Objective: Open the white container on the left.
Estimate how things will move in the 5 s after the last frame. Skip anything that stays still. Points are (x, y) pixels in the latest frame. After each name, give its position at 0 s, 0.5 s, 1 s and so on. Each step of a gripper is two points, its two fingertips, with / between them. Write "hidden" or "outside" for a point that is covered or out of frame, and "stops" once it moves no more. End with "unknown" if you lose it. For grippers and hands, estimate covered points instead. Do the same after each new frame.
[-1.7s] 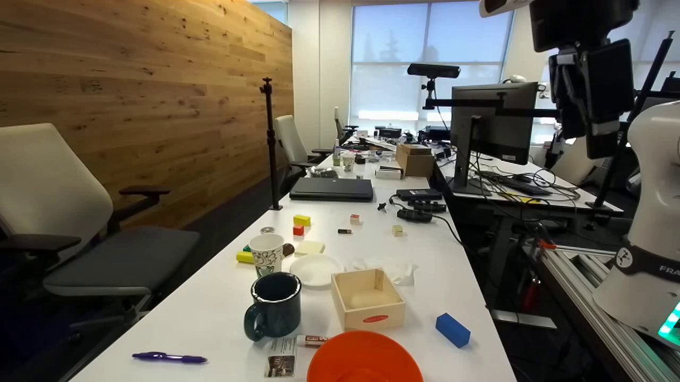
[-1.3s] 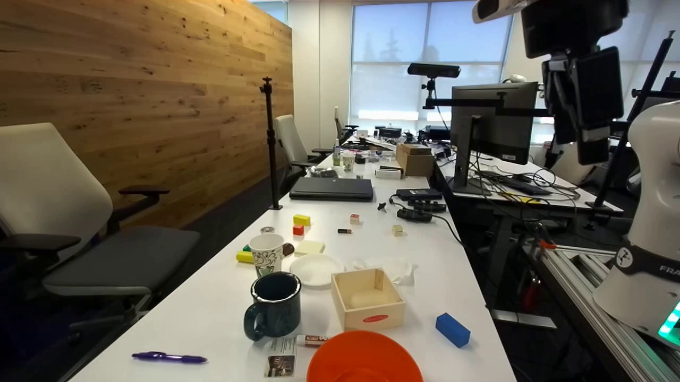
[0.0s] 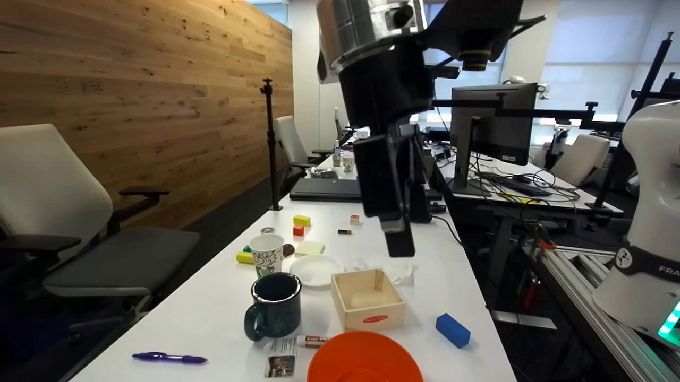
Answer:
gripper: (417, 217)/(400, 251) (398, 232)/(374, 270) (367, 253)/(341, 296) (303, 299)/(265, 347) (275, 321)/(229, 373) (265, 340)/outside (246, 355)/outside (246, 352)/outside (247, 360)/outside (229, 379)/outside outside

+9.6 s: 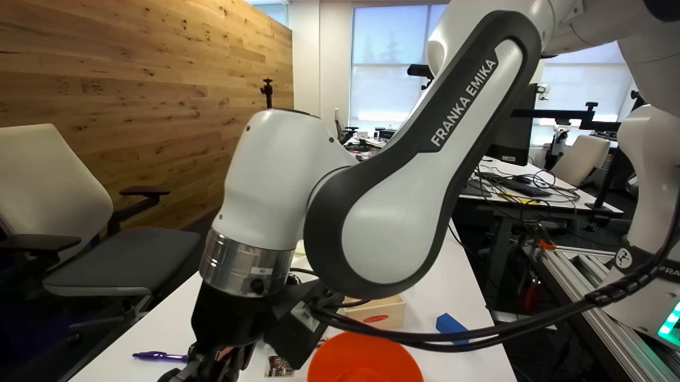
gripper: outside outside outside outside outside outside outside outside outside outside (267, 367)/outside

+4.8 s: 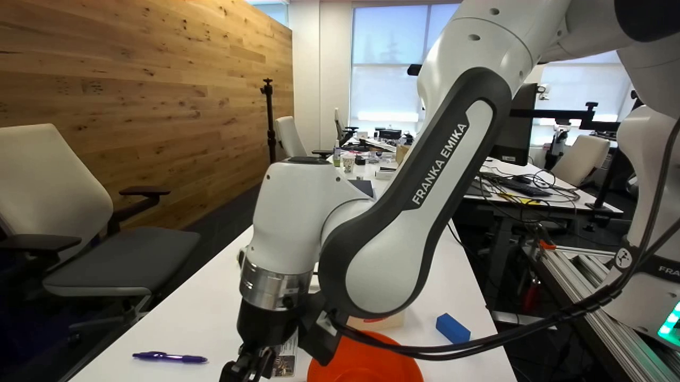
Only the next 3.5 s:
gripper: (263, 376)/outside (271, 365)/outside (281, 370)/outside (268, 369)/outside (257, 327)/(224, 374) (286, 272)/(259, 310) (322, 238)/(305, 274) (323, 240)/(307, 276)

